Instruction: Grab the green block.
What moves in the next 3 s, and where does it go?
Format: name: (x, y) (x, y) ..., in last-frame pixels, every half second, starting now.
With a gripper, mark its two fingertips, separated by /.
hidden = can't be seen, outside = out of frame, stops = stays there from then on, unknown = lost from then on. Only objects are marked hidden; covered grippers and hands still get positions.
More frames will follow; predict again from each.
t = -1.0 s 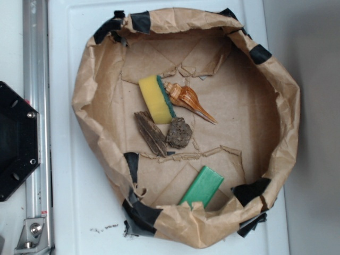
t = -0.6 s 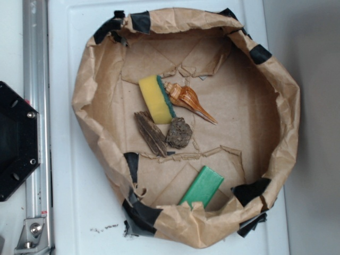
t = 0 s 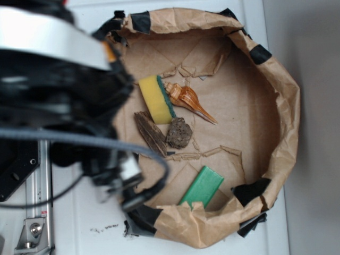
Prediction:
green block: (201, 190) (201, 190) (201, 191) (200, 192) (199, 191) (207, 172) hidden
black robot gripper: (72, 162)/(104, 193) (152, 150)/(184, 176) (169, 156)/(200, 182) (186, 170)/(215, 193) (191, 175)/(216, 194) (200, 158)/(224, 174) (183, 126)/(192, 150)

